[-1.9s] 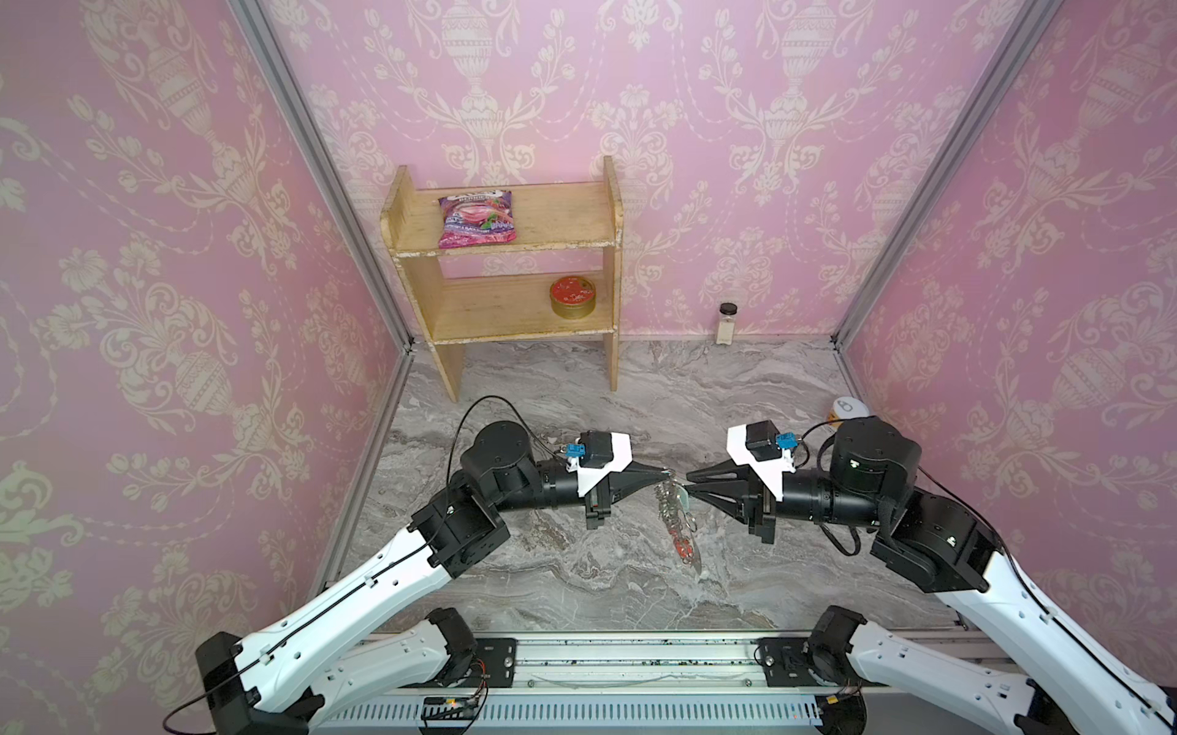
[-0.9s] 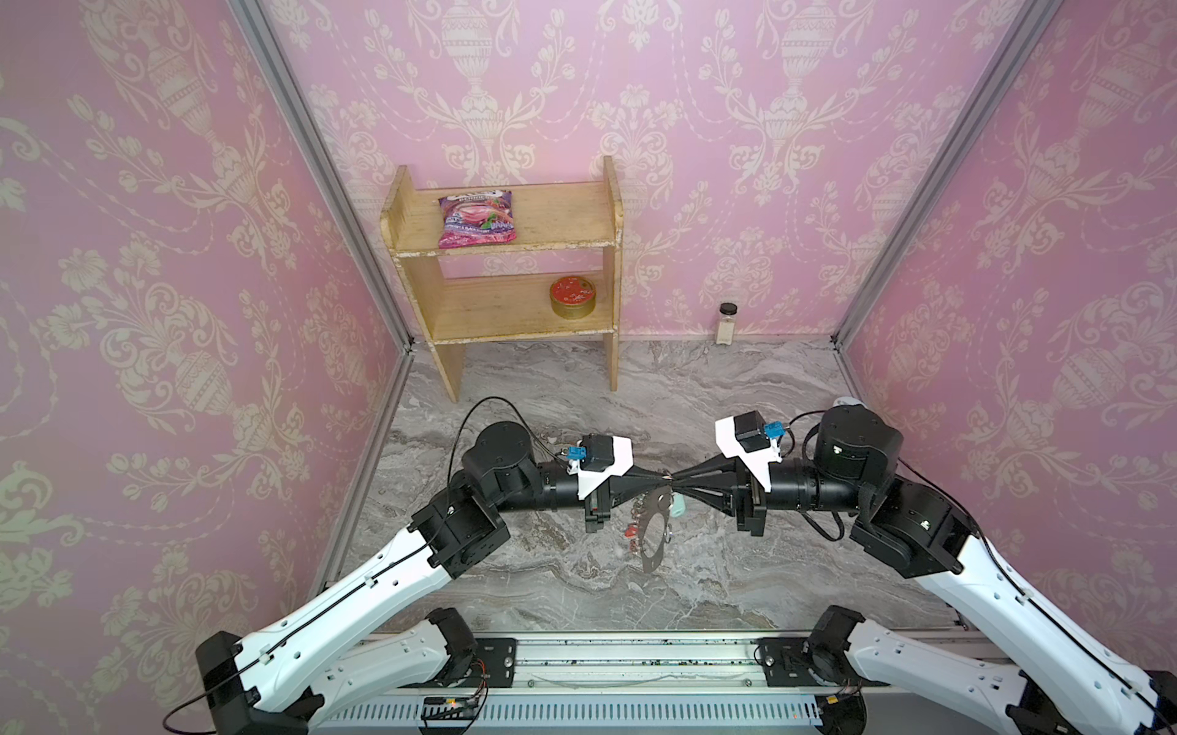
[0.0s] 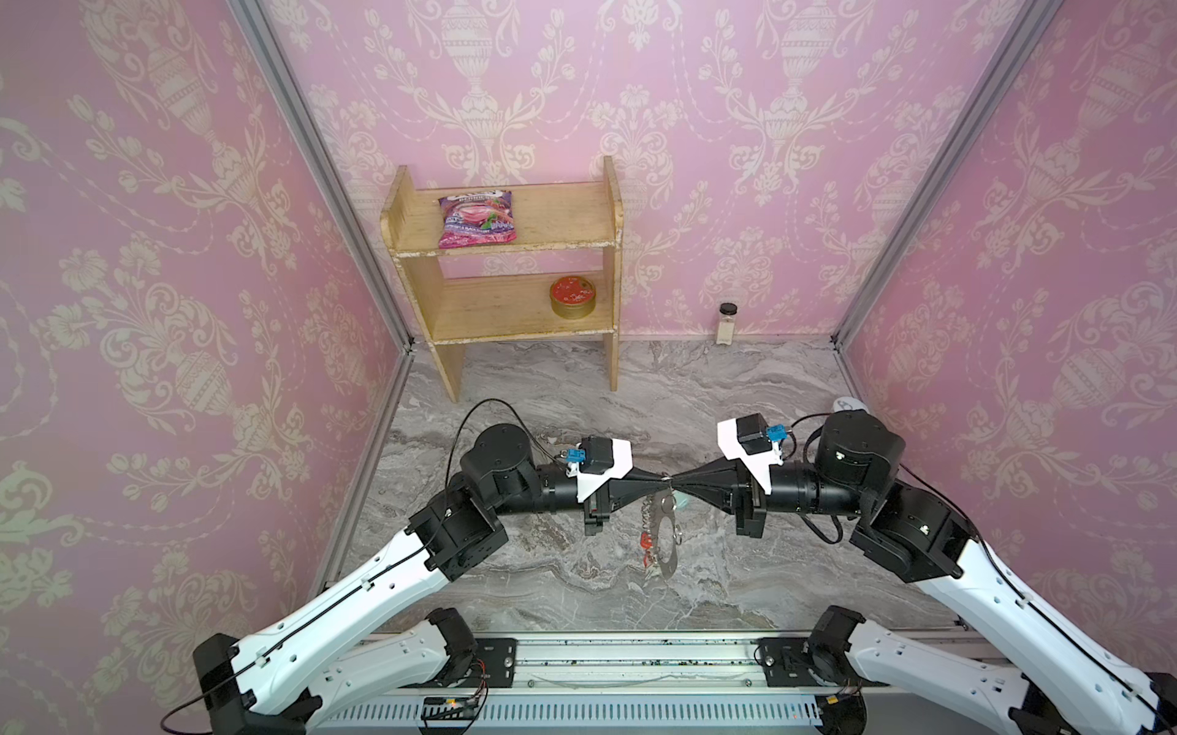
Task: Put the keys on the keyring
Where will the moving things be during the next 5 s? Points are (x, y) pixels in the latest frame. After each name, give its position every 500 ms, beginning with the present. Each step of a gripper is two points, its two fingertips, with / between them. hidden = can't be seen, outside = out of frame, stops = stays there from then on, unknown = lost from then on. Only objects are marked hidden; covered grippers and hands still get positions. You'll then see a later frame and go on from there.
robot's right gripper: (673, 481)/(673, 481) (676, 482)/(676, 482) (675, 484)/(675, 484) (675, 484)/(675, 484) (679, 487)/(681, 467) (678, 484)/(680, 470) (679, 474)/(679, 473) (673, 473)/(673, 473) (678, 494)/(679, 472) (694, 482)/(696, 463) (680, 484)/(680, 468)

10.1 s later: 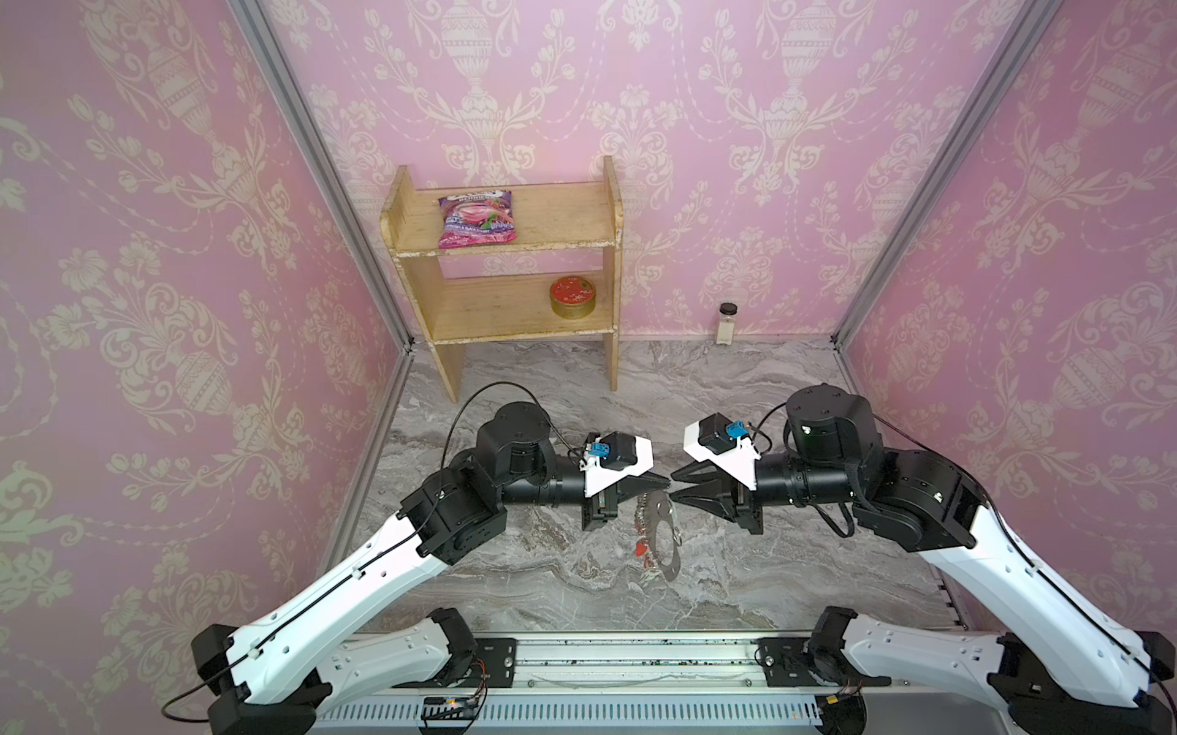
metal keyring plate with tagged keys: (658, 531) (658, 527) (635, 520) (643, 513) (657, 509) (655, 508) (650, 508) (664, 503) (662, 503) (650, 505) (641, 504)
key with mint tag: hidden (660, 500) hidden hidden (663, 479) (663, 477) (660, 474) hidden hidden (668, 474) (668, 474)
robot's left gripper: (666, 482)/(666, 483) (664, 478)/(664, 479) (666, 467)/(666, 468) (666, 459)/(666, 460) (665, 456)/(665, 457) (665, 455)/(665, 456) (664, 455)/(665, 456) (664, 454)/(664, 455) (656, 451)/(657, 452) stops
robot's right gripper: (671, 495)/(673, 479) (669, 496)/(671, 479) (654, 495)/(655, 486) (664, 490)/(665, 474) (665, 495)/(668, 469) (661, 494)/(664, 473) (661, 482)/(664, 469) (659, 474)/(660, 473) (661, 477)/(661, 476) (675, 479)/(675, 478) (678, 478)/(678, 478)

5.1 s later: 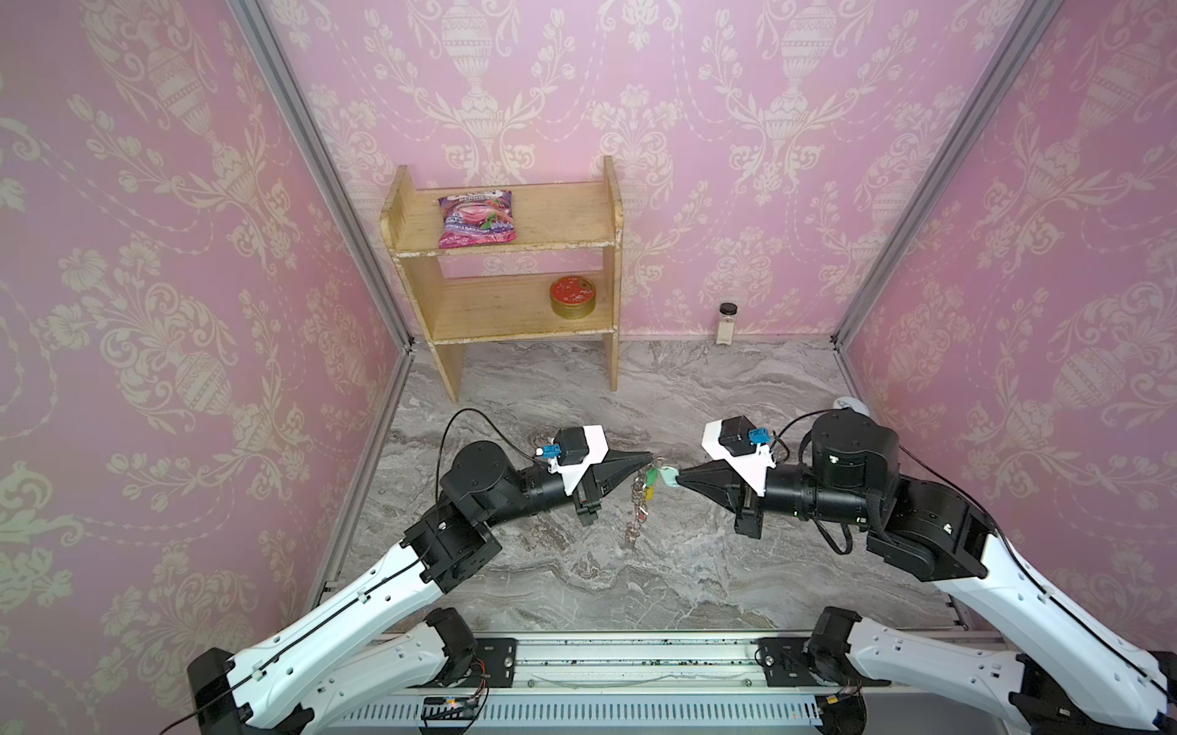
key with mint tag: (668, 474) (658, 475) (649, 477) (644, 478) (644, 480) (644, 481) (644, 480) (653, 475) (662, 470) stops
robot's left gripper: (649, 456)/(650, 456) (650, 450)/(650, 450) (650, 448)/(650, 449) (650, 448)/(650, 449) (650, 449)/(651, 450) (651, 450)/(651, 451) (651, 450)/(651, 451) (650, 451)/(651, 452) (644, 455)/(644, 456) (599, 431)/(629, 483) (563, 441)/(603, 489)
robot's right gripper: (677, 478)/(677, 478) (656, 478)/(656, 478) (643, 484)/(644, 473) (638, 498)/(642, 465) (639, 487)/(641, 475) (636, 498)/(641, 466) (637, 496)/(639, 475) (639, 485)/(639, 484) (656, 476)/(656, 476) (664, 461)/(665, 460) (660, 465)/(661, 464)

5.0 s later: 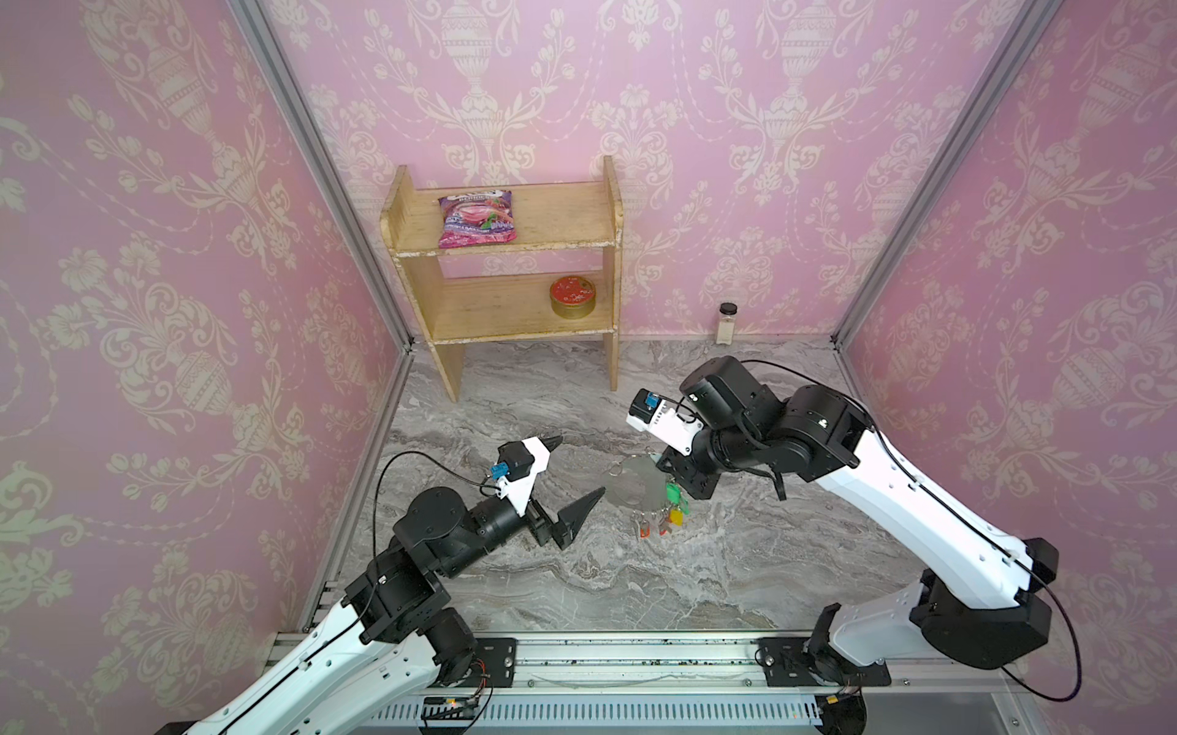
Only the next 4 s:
metal keyring plate with tagged keys: (642, 492) (609, 498) (612, 511) (628, 520) stops
key with mint tag: (664, 463) hidden hidden (688, 522) stops
robot's left gripper: (563, 441)/(603, 489) (557, 446)/(599, 491) (558, 446)/(601, 486) (553, 446)/(598, 482) (541, 445)/(589, 475) (511, 438)/(560, 452) (474, 434)/(523, 436) (450, 438)/(498, 437) (446, 444)/(492, 440)
robot's right gripper: (660, 465)/(661, 464) (619, 475)/(619, 474) (645, 483)/(645, 483) (674, 518)/(674, 518) (685, 502)/(704, 500) (698, 459)/(733, 455) (735, 440)/(779, 435) stops

